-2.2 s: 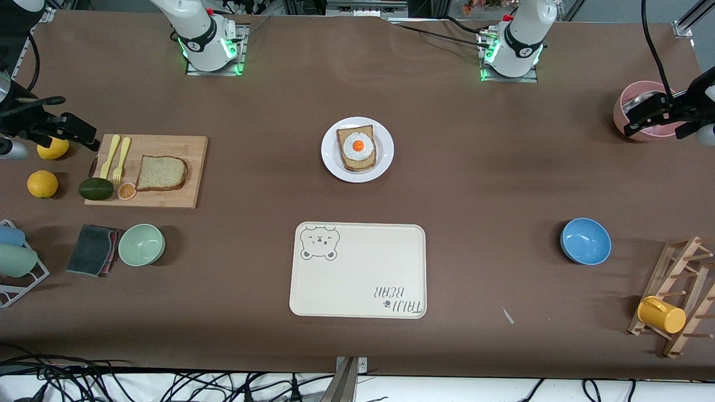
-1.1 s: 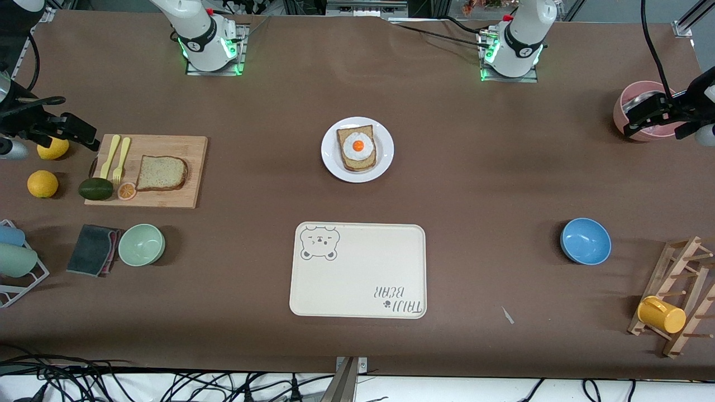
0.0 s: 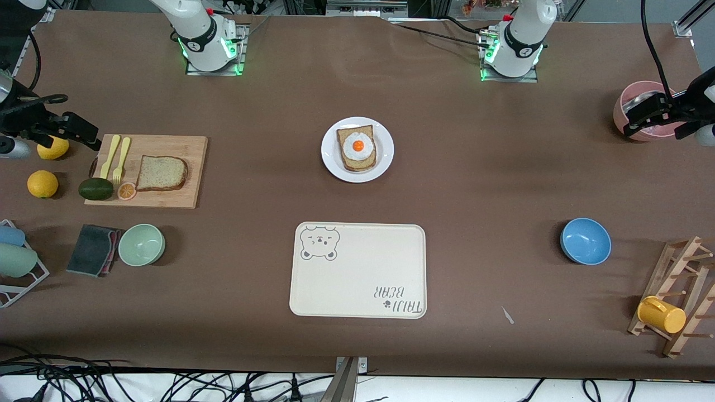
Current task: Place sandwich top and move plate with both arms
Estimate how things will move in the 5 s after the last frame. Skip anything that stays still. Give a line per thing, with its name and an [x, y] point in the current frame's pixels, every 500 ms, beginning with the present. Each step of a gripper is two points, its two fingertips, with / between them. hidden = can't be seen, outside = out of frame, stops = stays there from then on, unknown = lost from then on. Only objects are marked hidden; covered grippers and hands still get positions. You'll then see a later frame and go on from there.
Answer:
robot's left gripper: [627, 131]/[674, 134] [625, 131]/[672, 134] [625, 131]/[672, 134] [625, 133]/[672, 136] [623, 138]/[670, 141] [623, 138]/[671, 141] [624, 138]/[671, 140] [624, 138]/[671, 141] [623, 138]/[670, 141] [620, 140]/[666, 142] [613, 142]/[658, 144]
robot's right gripper: [53, 144]/[97, 147] [54, 143]/[98, 146] [77, 150]/[117, 152] [119, 164]/[156, 167] [149, 171]/[180, 177] [164, 178]/[187, 183] [170, 177]/[187, 181] [177, 178]/[182, 179] [179, 179]/[181, 179] [174, 177]/[176, 178] [195, 171]/[197, 172]

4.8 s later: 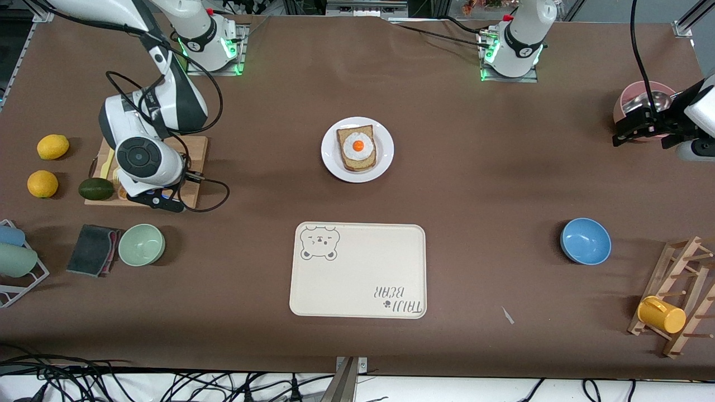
plain bread slice: hidden [225, 155] [286, 139] [335, 132] [350, 136] [347, 144] stops
robot's left gripper: [615, 141]/[661, 144] [610, 143]/[655, 145] [611, 143]/[656, 146] [616, 143]/[662, 145] [628, 142]/[675, 144] [630, 141]/[677, 143] [618, 143]/[666, 146] stops
robot's right gripper: [181, 174]/[184, 174] [232, 168]/[234, 169] [295, 154]/[297, 156] [337, 148]/[338, 150] [355, 147]/[356, 149] [352, 159]/[352, 161] [352, 158]/[356, 175] [340, 164]/[348, 195] [293, 184]/[309, 213] [224, 200]/[252, 221] [143, 197]/[178, 206]

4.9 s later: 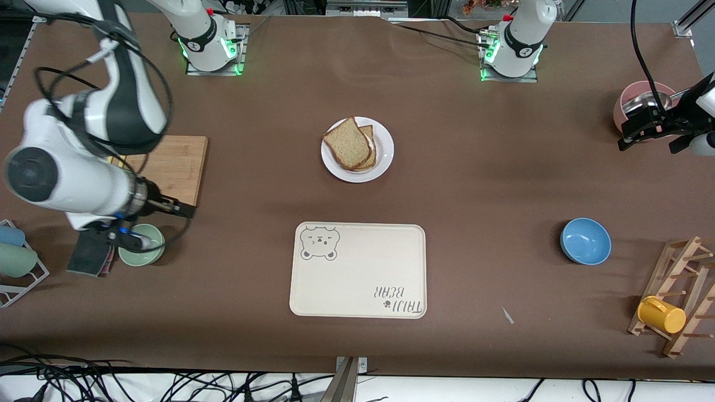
robot's left gripper: [621, 146]/[669, 148] [613, 148]/[659, 151] [597, 155]/[640, 157] [549, 168]/[582, 171] [494, 165]/[516, 169] [480, 165]/[503, 170] [464, 168]/[487, 175] [446, 171]/[464, 177] [429, 169]/[440, 177] [415, 166]/[427, 175] [409, 162]/[419, 172]
robot's right gripper: [153, 199]/[187, 209] [90, 177]/[127, 178] [61, 153]/[101, 154] [54, 148]/[96, 149] [59, 157]/[100, 157] stops

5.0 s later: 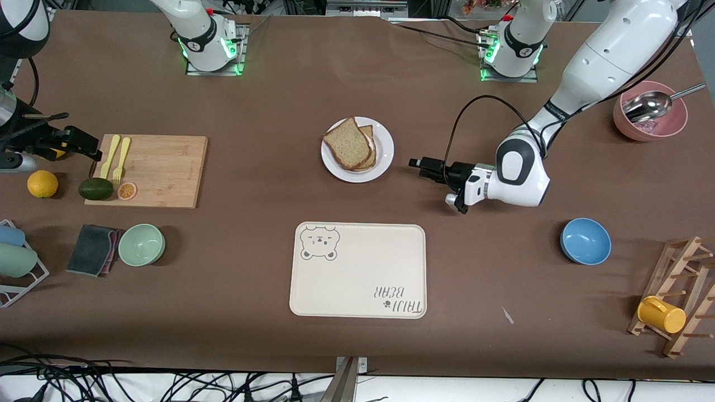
robot's left gripper: [409, 162]/[418, 172] [399, 153]/[407, 164] [389, 146]/[397, 157] [387, 149]/[392, 156] [384, 147]/[387, 151] [384, 149]/[387, 153] [383, 148]/[386, 152] [380, 147]/[383, 150] [381, 149]/[381, 150] [381, 151]/[381, 151] [384, 155]/[385, 156]

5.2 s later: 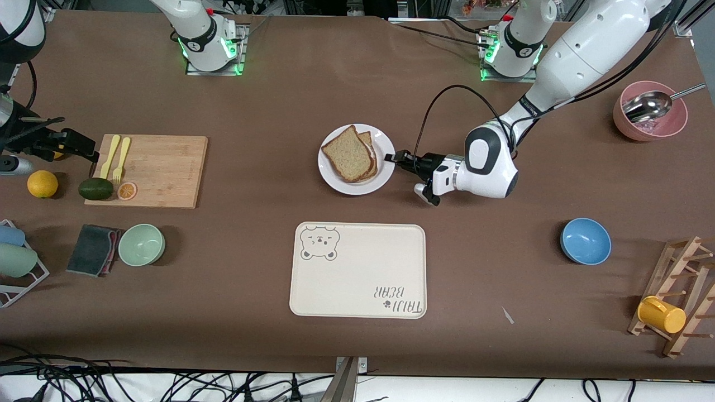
plain bread slice: [347, 154] [348, 179] [349, 203] [350, 226] [348, 245] [344, 256] [343, 260] [346, 263] stops
white round plate: [356, 160] [358, 183] [359, 206] [359, 227] [357, 245] [352, 256] [352, 259] [354, 262] stops
toast with fried egg: [356, 156] [357, 179] [358, 202] [358, 223] [356, 240] [352, 252] [352, 255] [354, 258] stops
robot's left gripper: [385, 157]/[386, 158] [391, 173]/[391, 173] [390, 196]/[391, 196] [385, 217]/[386, 217] [388, 234]/[388, 234] [381, 243]/[381, 243] [378, 244]/[379, 244] [379, 246]/[380, 246] [380, 248]/[381, 248] stops

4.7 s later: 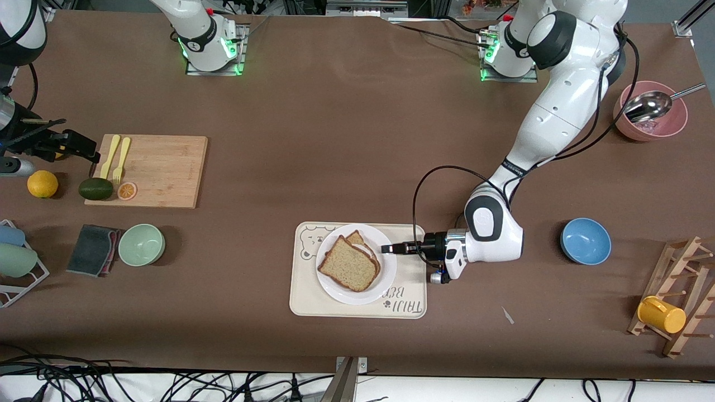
robot's left gripper: [380, 249]/[383, 249] [380, 250]/[387, 249] [388, 258]/[395, 257] [406, 266]/[415, 265] [468, 259]/[483, 256] [556, 216]/[581, 220] [601, 169]/[635, 176] [619, 147]/[662, 151] [647, 129]/[698, 132] [637, 129]/[691, 132] [643, 135]/[696, 139]
robot's right gripper: [56, 158]/[97, 159] [56, 158]/[97, 159] [56, 158]/[97, 159] [56, 158]/[97, 159] [56, 158]/[97, 159] [57, 158]/[97, 159] [57, 158]/[97, 159] [57, 159]/[97, 159] [53, 165]/[94, 165] [55, 166]/[97, 166] [29, 135]/[76, 134]

